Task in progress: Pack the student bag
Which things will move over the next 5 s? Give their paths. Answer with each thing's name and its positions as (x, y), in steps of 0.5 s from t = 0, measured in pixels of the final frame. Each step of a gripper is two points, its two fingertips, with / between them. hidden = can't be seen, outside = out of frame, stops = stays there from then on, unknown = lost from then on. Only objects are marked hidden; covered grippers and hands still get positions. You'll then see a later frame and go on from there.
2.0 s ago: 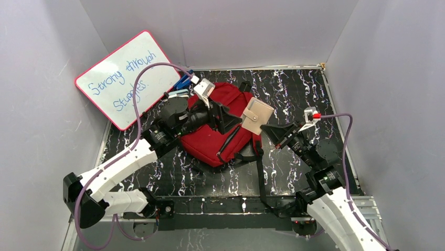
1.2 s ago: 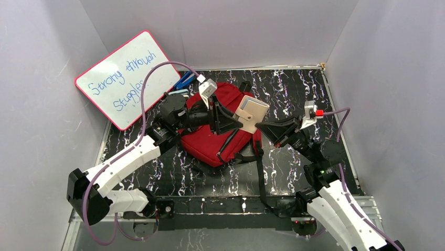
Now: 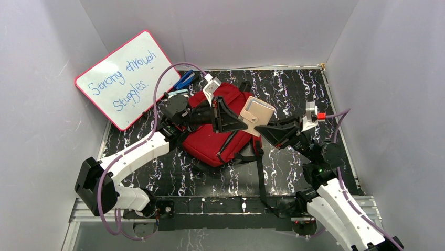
tan wallet: (256, 116) (263, 110) (271, 126) (269, 128) (268, 130) (256, 134) (245, 137) (238, 137) (234, 138) (230, 136) (229, 133)
left gripper: (248, 128)/(243, 123) (246, 128)/(243, 121) (230, 145)/(234, 140) (230, 143)/(234, 138) (229, 142)/(233, 138) (229, 139)/(232, 136) (228, 138)/(230, 135) (227, 137)/(229, 134) (226, 137)/(229, 133) (224, 135)/(227, 132) (222, 135)/(225, 131)
right gripper: (254, 128)/(260, 125) (261, 120)/(264, 118) (268, 133)/(271, 131) (266, 135)/(269, 133) (266, 137)/(268, 135) (255, 141)/(258, 139) (245, 142)/(248, 140) (239, 141)/(242, 139) (235, 142)/(238, 140) (232, 139)/(235, 137) (231, 136)/(234, 134)

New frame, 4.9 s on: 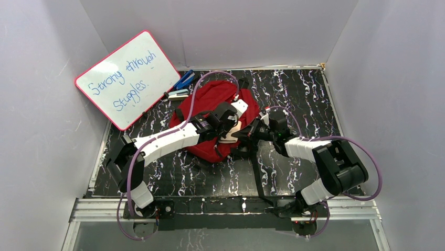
left gripper: (222, 135)/(225, 131) (222, 135)/(225, 131) (222, 135)/(225, 131) (222, 134)/(225, 131) (223, 134)/(226, 131) (226, 139)/(232, 135) (228, 144)/(234, 139) (218, 148)/(220, 143) (208, 152)/(206, 148) stops
right gripper: (232, 136)/(234, 134) (230, 135)/(233, 133) (225, 134)/(228, 131) (222, 134)/(225, 131) (224, 135)/(226, 131) (237, 141)/(235, 135) (246, 148)/(241, 140) (234, 154)/(230, 147) (222, 159)/(219, 153) stops

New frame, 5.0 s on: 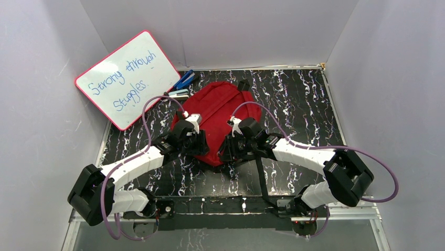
left gripper: (208, 153)/(206, 148) (208, 152)/(206, 148) (209, 152)/(207, 147) (210, 151)/(208, 147) (210, 151)/(208, 147) (210, 151)/(208, 147) (210, 151)/(208, 147) (210, 151)/(208, 147) (210, 151)/(208, 147) (212, 149)/(210, 145) (218, 150)/(216, 146)
right gripper: (222, 159)/(218, 153) (223, 158)/(219, 153) (228, 150)/(224, 146) (235, 138)/(232, 134) (230, 144)/(227, 139) (223, 151)/(220, 146) (218, 157)/(214, 153) (218, 158)/(215, 155) (218, 158)/(216, 155) (223, 150)/(221, 147) (231, 142)/(230, 139)

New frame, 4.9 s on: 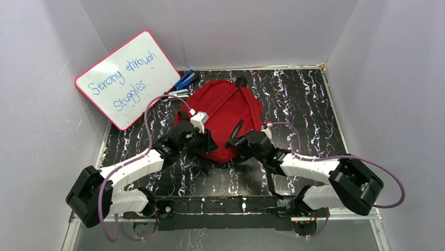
red backpack: (219, 120) (220, 118) (222, 115) (223, 113) (224, 112) (225, 113) (225, 114) (225, 114) (225, 114) (224, 113) (250, 92)
left gripper: (217, 148)/(215, 145) (220, 152)/(218, 148) (222, 148)/(220, 145) (221, 146)/(220, 143) (220, 145)/(219, 142) (213, 144)/(214, 139) (207, 143)/(209, 137) (204, 143)/(207, 136) (203, 143)/(206, 136) (202, 143)/(205, 136) (199, 141)/(202, 135)
right gripper: (229, 144)/(228, 141) (236, 136)/(235, 133) (242, 128)/(242, 125) (247, 119)/(246, 116) (252, 113)/(251, 109) (259, 109)/(256, 103) (266, 105)/(261, 96) (267, 103)/(262, 94) (263, 101)/(260, 94) (260, 97)/(258, 93) (274, 71)/(273, 67)

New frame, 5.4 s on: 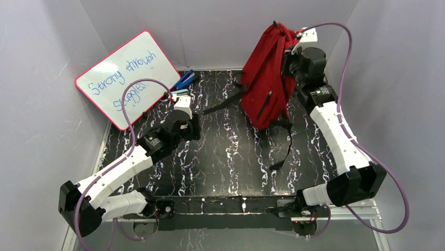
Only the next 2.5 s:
red backpack: (269, 76) (276, 86) (250, 116) (244, 127) stops
left gripper: (197, 139)/(200, 135) (194, 138)/(197, 134) (176, 134)/(182, 129) (166, 131)/(176, 125) (169, 130)/(180, 123) (164, 127)/(176, 120)
right gripper: (284, 52)/(285, 48) (255, 78)/(255, 74) (215, 126)/(214, 122) (219, 137)/(215, 125) (252, 127)/(243, 112) (293, 120)/(279, 113)

